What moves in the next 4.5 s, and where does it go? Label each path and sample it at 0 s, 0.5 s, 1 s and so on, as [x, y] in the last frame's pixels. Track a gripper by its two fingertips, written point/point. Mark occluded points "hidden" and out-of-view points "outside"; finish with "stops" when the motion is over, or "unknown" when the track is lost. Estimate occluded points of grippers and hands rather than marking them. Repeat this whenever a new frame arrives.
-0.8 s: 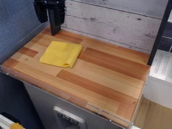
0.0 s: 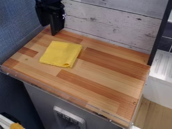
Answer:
folded yellow cloth: [61, 54] [61, 54] [61, 54] [61, 54] [61, 54] [61, 54] [62, 53] [61, 52] [60, 54] [68, 56]
black robot gripper: [46, 25]/[59, 29] [48, 24]/[60, 29] [56, 23]/[65, 27] [58, 34]/[65, 38] [60, 45]/[65, 48] [62, 55]/[65, 57] [64, 55]/[66, 57] [63, 55]/[65, 56] [58, 50]/[65, 52] [58, 40]/[72, 44]

